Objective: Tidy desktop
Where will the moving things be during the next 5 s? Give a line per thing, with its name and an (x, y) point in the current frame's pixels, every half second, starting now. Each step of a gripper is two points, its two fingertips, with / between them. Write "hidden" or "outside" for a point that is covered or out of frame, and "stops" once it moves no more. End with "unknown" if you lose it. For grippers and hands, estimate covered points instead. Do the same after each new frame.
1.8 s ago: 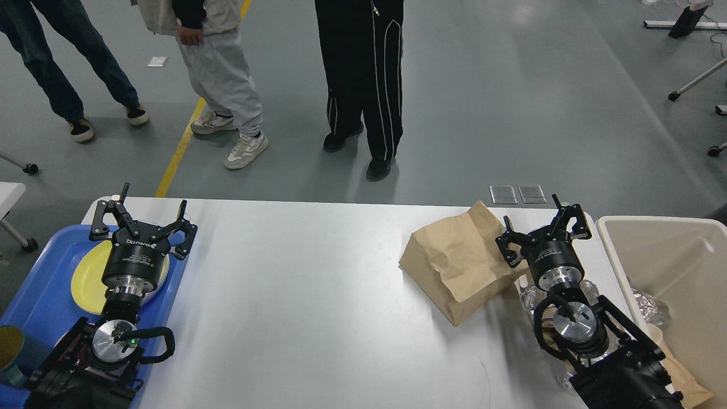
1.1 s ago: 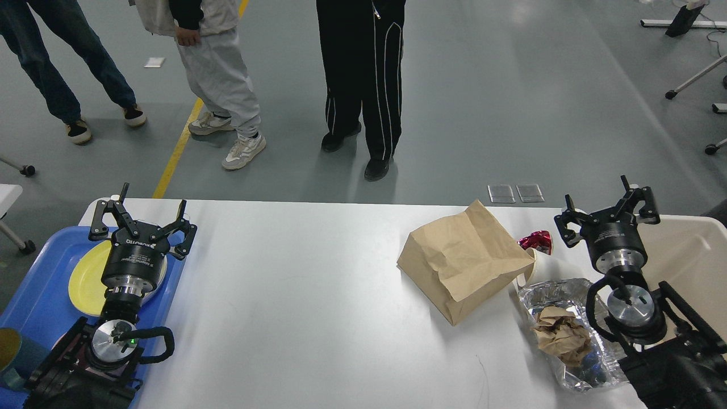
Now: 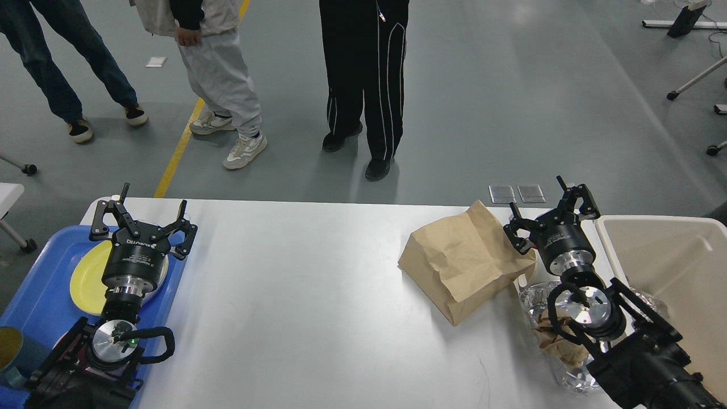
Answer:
brown paper bag: (466, 261) (466, 261) (466, 261) (466, 261) (466, 261) (466, 261) (466, 261) (461, 265) (454, 266) (451, 276) (448, 275)
robot's right gripper: (552, 173)/(510, 198) (532, 144)/(495, 175) (504, 135)/(517, 172) (481, 189)/(529, 205) (518, 242)/(588, 243) (498, 230)/(561, 246) (466, 256)/(504, 289) (475, 262)/(499, 298) (474, 283)/(478, 289) (474, 290)/(474, 290) (470, 287)/(470, 287)

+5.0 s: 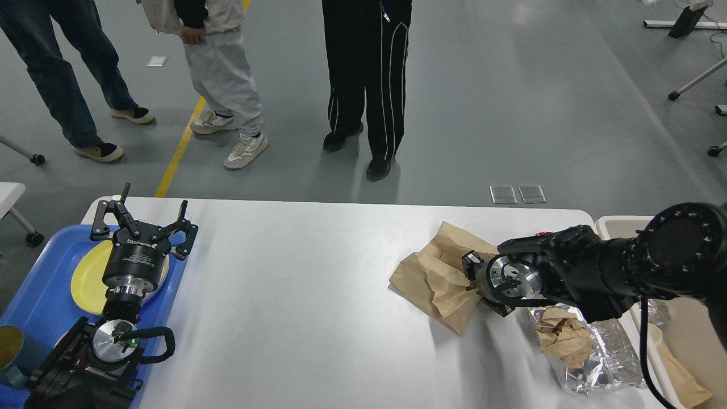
brown paper bag: (448, 275) (454, 269) (481, 239) (567, 234) (691, 250) (696, 323) (692, 340) (690, 355) (690, 358) stops
robot's right gripper: (470, 288)/(470, 288) (478, 276)/(478, 276) (503, 226)/(503, 226) (604, 223)/(604, 223) outside outside (716, 359)/(716, 359) (692, 339)/outside (691, 325)/outside (670, 272)/outside (572, 224)/(637, 231)

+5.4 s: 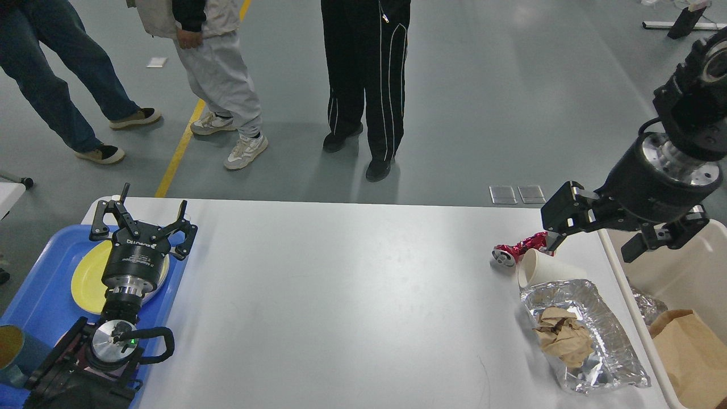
aluminium foil tray: (583, 335) (583, 335) (583, 335) (583, 335) (581, 335) (575, 334) (590, 319) (641, 274) (688, 258) (720, 269) (690, 323)
crumpled brown paper: (563, 335) (563, 335) (563, 335) (563, 335) (563, 335) (560, 332) (576, 315) (624, 260) (676, 247) (711, 261) (675, 316)
robot's right gripper: (555, 245)/(625, 255) (559, 271)/(625, 284) (577, 333)/(638, 351) (593, 376)/outside (603, 401)/(603, 401) (600, 389)/(600, 389) (607, 389)/(607, 389) (672, 344)/(672, 344) outside outside outside

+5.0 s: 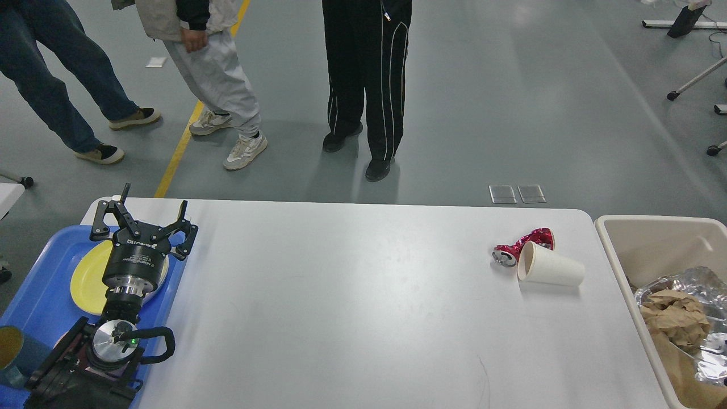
aluminium foil tray: (689, 323) (685, 334) (680, 356) stops
robot's right gripper: outside (717, 363)/outside outside (703, 280)/outside (545, 200)/(610, 204) (526, 250)/(598, 248) (514, 232)/(566, 261) (553, 244)/(567, 288) (566, 241)/(568, 284) (556, 252)/(557, 293) (554, 255)/(555, 288)

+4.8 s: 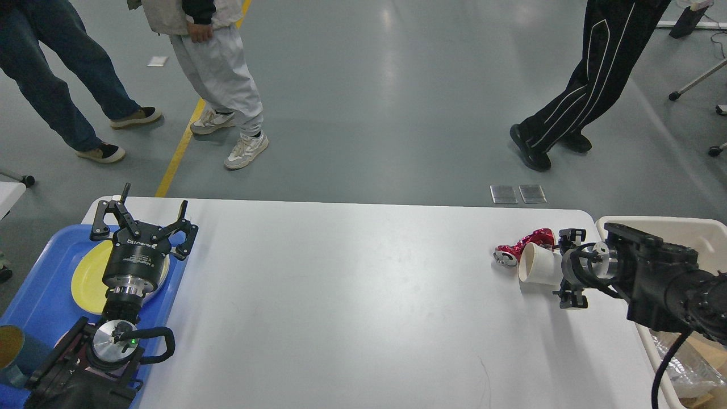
white paper cup: (551, 266) (550, 273) (558, 275) (575, 278) (582, 267) (657, 261) hidden hidden hidden (694, 369) (685, 362)
robot's right gripper: (555, 251)/(556, 288) (553, 267)/(553, 285) (561, 285)/(561, 285) (589, 282)/(589, 282) (591, 258)/(591, 258) (685, 257)/(685, 257) outside outside (711, 353)/outside (704, 351)/outside (696, 318)/outside

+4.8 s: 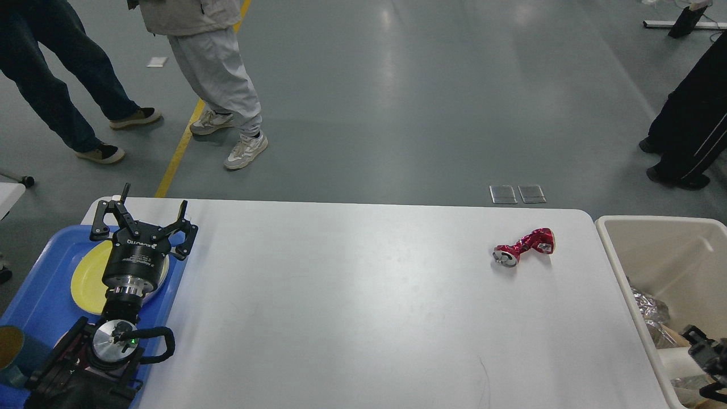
crushed red can: (525, 247) (525, 247) (525, 247) (525, 247) (525, 247) (525, 247) (525, 247) (525, 248) (524, 250) (524, 253) (554, 244)
robot's right gripper: (700, 344)/outside (637, 260)/(693, 282) (552, 258)/(615, 263) (536, 219)/(595, 235) (515, 218)/(551, 246) (504, 239)/(533, 269) (500, 238)/(524, 264) (505, 245)/(525, 267) (513, 260)/(513, 260) (511, 262)/(511, 262) (547, 248)/(547, 248)

